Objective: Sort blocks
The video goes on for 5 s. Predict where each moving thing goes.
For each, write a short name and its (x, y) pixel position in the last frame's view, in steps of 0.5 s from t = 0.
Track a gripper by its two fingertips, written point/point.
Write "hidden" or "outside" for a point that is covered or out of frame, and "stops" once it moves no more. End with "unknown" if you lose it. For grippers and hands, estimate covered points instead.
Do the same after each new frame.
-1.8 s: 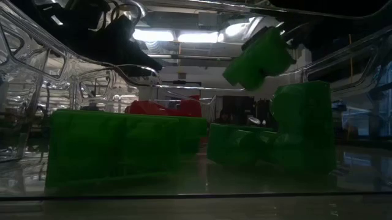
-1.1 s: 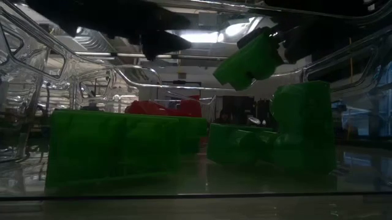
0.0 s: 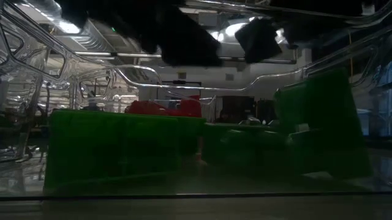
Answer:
clear bin of red blocks: (150, 116) (150, 116) (152, 116) (169, 116) (210, 117) (261, 117) (276, 117) stops
robot's left gripper: (221, 62)/(219, 51) (158, 55)/(158, 53) (130, 76)/(137, 77) (127, 82)/(134, 84) (127, 83)/(134, 84) (126, 83)/(132, 84) (126, 82)/(133, 84) (135, 71)/(142, 75) (134, 77)/(141, 84) stops
robot's right gripper: (285, 32)/(247, 53) (220, 57)/(214, 56) (197, 96)/(200, 97) (196, 105)/(197, 104) (209, 109)/(209, 108) (244, 109)/(243, 109) (259, 112)/(259, 112) (258, 92)/(252, 92) (255, 86)/(252, 82) (262, 116)/(267, 116) (259, 123)/(268, 122)

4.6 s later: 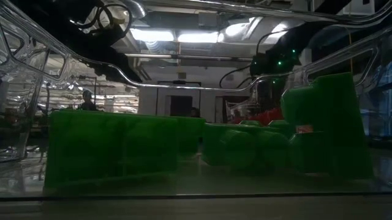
long flat green block: hidden hidden hidden hidden hidden (229, 71) (226, 81) (223, 94) (220, 106) (219, 116) (219, 117)
robot's left gripper: (134, 77)/(142, 82) (137, 79)/(143, 83) (137, 78)/(143, 83) (137, 78)/(143, 83) (137, 79)/(143, 83) (137, 79)/(143, 83) (137, 79)/(143, 83) (137, 79)/(143, 83) (137, 79)/(143, 83) (137, 79)/(143, 83) (147, 75)/(152, 77)
robot's right gripper: (259, 119)/(266, 119) (258, 123)/(267, 122) (257, 134)/(267, 132) (260, 140)/(266, 138) (253, 123)/(256, 120) (227, 72)/(227, 73) (227, 19)/(216, 27) (246, 3)/(219, 23) (239, 24)/(210, 51) (185, 40)/(183, 42) (214, 75)/(208, 70)

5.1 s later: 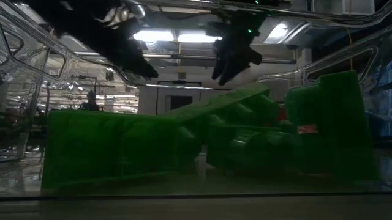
green two-stud block: (266, 141) (266, 141) (266, 141) (266, 141) (266, 141) (266, 141) (274, 141) stops
chunky green block: hidden hidden hidden hidden hidden hidden hidden hidden hidden (185, 82) (190, 32)
clear bin of green blocks: (196, 105) (196, 105) (196, 105) (196, 105) (196, 105) (196, 105) (204, 107) stops
robot's left gripper: (152, 75)/(157, 77) (174, 102)/(180, 105) (175, 124)/(178, 129) (172, 126)/(173, 132) (170, 129)/(169, 134) (171, 131)/(171, 135) (173, 132)/(173, 136) (173, 132)/(173, 136) (169, 126)/(169, 129) (183, 80)/(184, 81) (185, 34)/(182, 24)
robot's right gripper: (220, 78)/(214, 73) (256, 78)/(250, 74) (273, 91)/(264, 86) (276, 92)/(264, 86) (275, 92)/(264, 86) (275, 92)/(264, 86) (275, 92)/(264, 86) (275, 95)/(264, 89) (275, 95)/(264, 89) (274, 95)/(264, 89) (277, 76)/(266, 73)

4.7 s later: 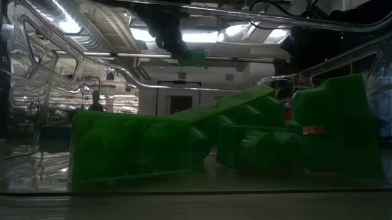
chunky green block: (189, 57) (190, 16) (180, 64) (168, 96) (156, 100) stops
robot's left gripper: (187, 60)/(188, 57) (184, 14)/outside (182, 60)/(174, 41) (182, 70)/(175, 50) (185, 61)/(181, 46) (218, 18)/outside (217, 18)/outside (217, 19)/outside (217, 19)/outside (217, 20)/outside (216, 22)/outside
robot's right gripper: (274, 93)/(264, 88) (286, 51)/(271, 51) outside/(306, 7) outside outside outside outside outside outside outside outside

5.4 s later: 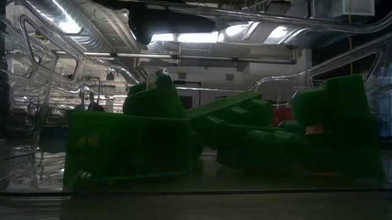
long flat green block: (222, 122) (222, 122) (222, 122) (222, 122) (222, 122) (222, 122) (222, 122) (222, 122) (221, 123) (218, 128) (216, 132)
large green block: hidden hidden hidden hidden hidden hidden hidden hidden (358, 17) (356, 75) (354, 122)
robot's right gripper: outside outside outside outside outside outside outside outside outside (286, 38)/(258, 40) outside/(298, 15)

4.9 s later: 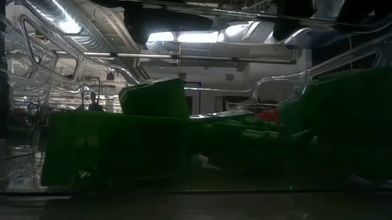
robot's right gripper: (346, 16)/(278, 33) outside outside outside outside outside outside outside outside outside outside

